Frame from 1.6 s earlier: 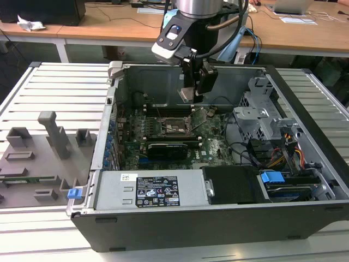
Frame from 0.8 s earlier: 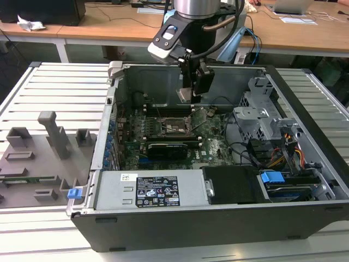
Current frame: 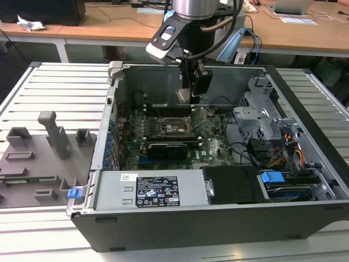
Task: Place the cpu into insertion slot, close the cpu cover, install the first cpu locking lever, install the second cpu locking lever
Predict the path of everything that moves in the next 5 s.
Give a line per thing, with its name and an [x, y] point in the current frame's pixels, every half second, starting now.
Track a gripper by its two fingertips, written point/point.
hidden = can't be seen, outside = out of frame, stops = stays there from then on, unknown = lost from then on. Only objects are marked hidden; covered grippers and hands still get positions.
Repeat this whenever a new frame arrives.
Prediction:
silver square CPU: [187, 96] [186, 96] [185, 96] [185, 97] [185, 97] [185, 98] [184, 99] [184, 100] [184, 101] stops
gripper: [193, 104]/[187, 91] [193, 104]/[187, 92] [192, 104]/[187, 92] [192, 105]/[187, 92] [191, 105]/[187, 93] [191, 106]/[186, 94] [191, 107]/[186, 95] [190, 108]/[186, 96] [190, 109]/[186, 97] stops

